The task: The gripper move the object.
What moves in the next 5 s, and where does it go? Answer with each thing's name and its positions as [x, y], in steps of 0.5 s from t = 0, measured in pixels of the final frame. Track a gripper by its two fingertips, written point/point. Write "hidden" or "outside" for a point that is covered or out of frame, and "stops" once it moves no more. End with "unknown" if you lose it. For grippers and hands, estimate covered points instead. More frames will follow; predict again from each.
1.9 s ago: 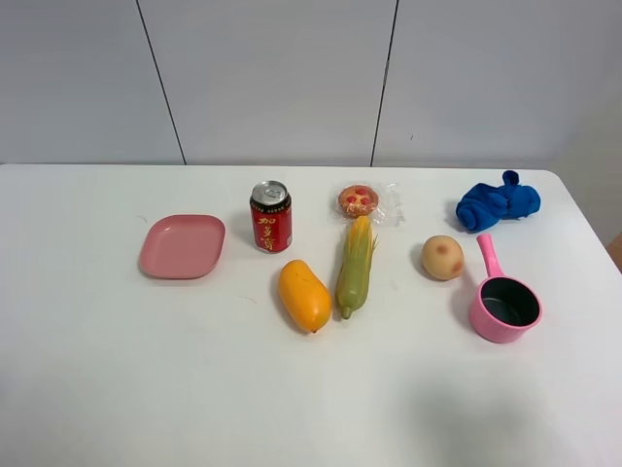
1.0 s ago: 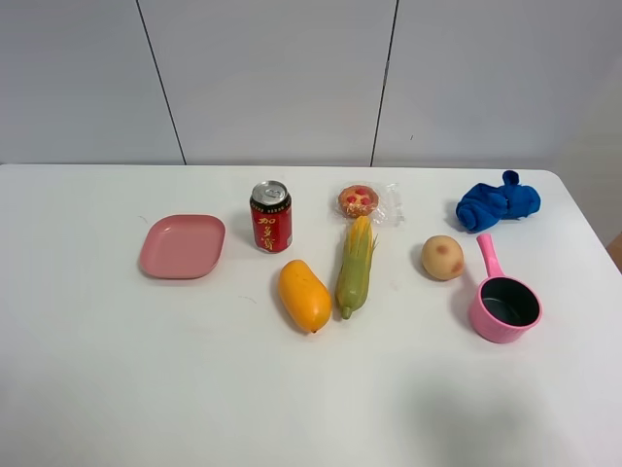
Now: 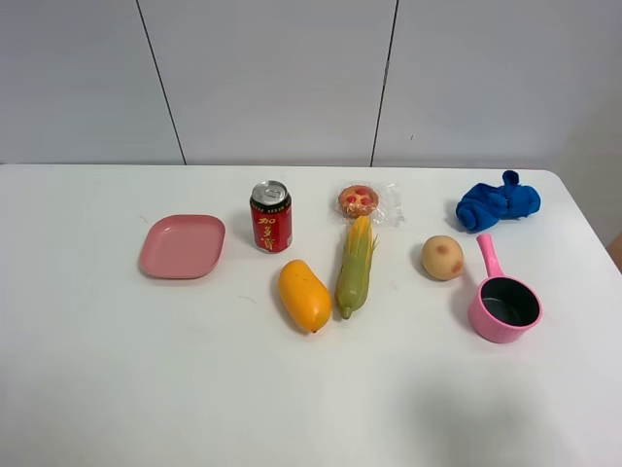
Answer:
black gripper: outside outside outside outside outside outside outside outside [181, 229]/[244, 237] [197, 234]/[264, 242] [229, 247]/[300, 245]

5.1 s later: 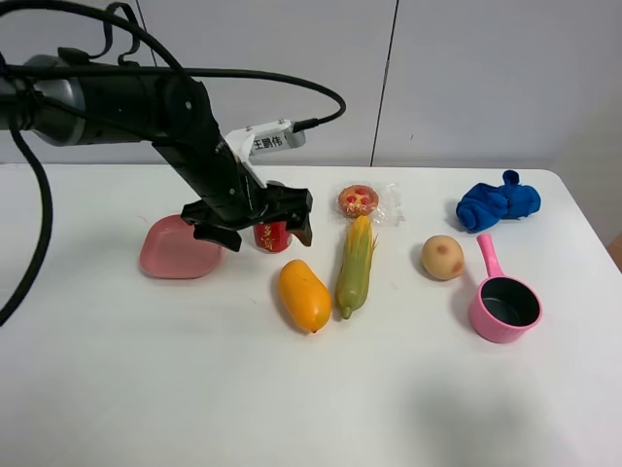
orange mango: [304, 296] [304, 296] [304, 296] [304, 296] [302, 297] [299, 298] [298, 300] [296, 303] [296, 303] [296, 298] [294, 285]
black gripper: [237, 250]/[308, 245] [248, 270]/[318, 261] [247, 286]/[317, 279] [253, 284]/[321, 283] [256, 285]/[323, 287] [258, 287]/[324, 291] [261, 295]/[327, 299] [271, 295]/[322, 297] [275, 293]/[321, 296] [275, 288]/[322, 292] [272, 274]/[322, 278]

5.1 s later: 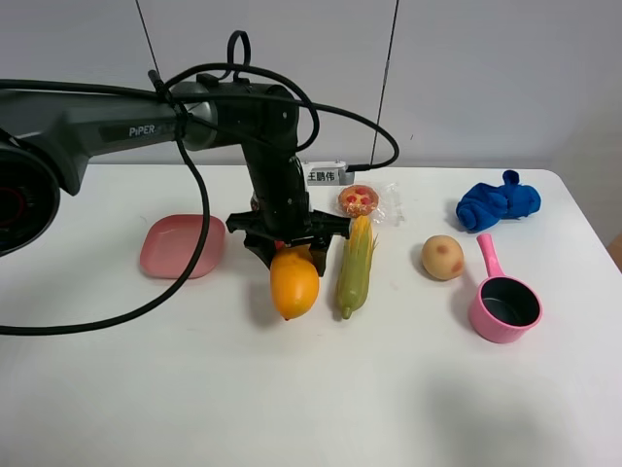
orange mango: [294, 282] [261, 252] [215, 226] [183, 213] [178, 226] [178, 237] stops
black gripper: [271, 271]/[322, 275] [238, 243]/[288, 245] [193, 220]/[242, 220] [163, 206]/[209, 205] [158, 218]/[201, 215] [158, 228]/[203, 226] [158, 231]/[207, 230] [154, 212]/[206, 211] [143, 193]/[197, 193] [109, 152]/[170, 154] [33, 110]/[110, 113]

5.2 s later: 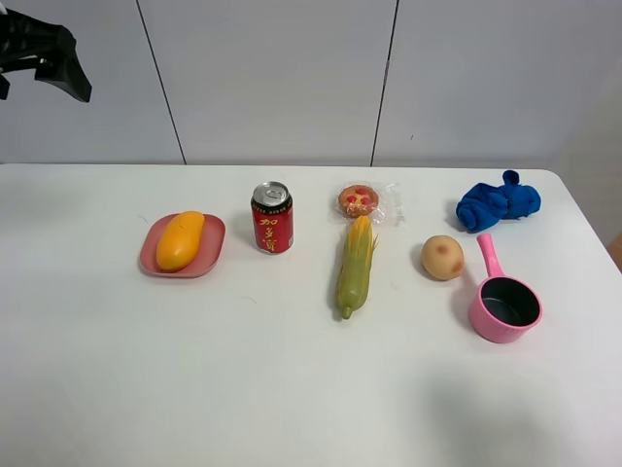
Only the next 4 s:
black gripper: [4, 98]/[87, 101] [0, 117]/[48, 117] outside outside outside outside outside outside outside

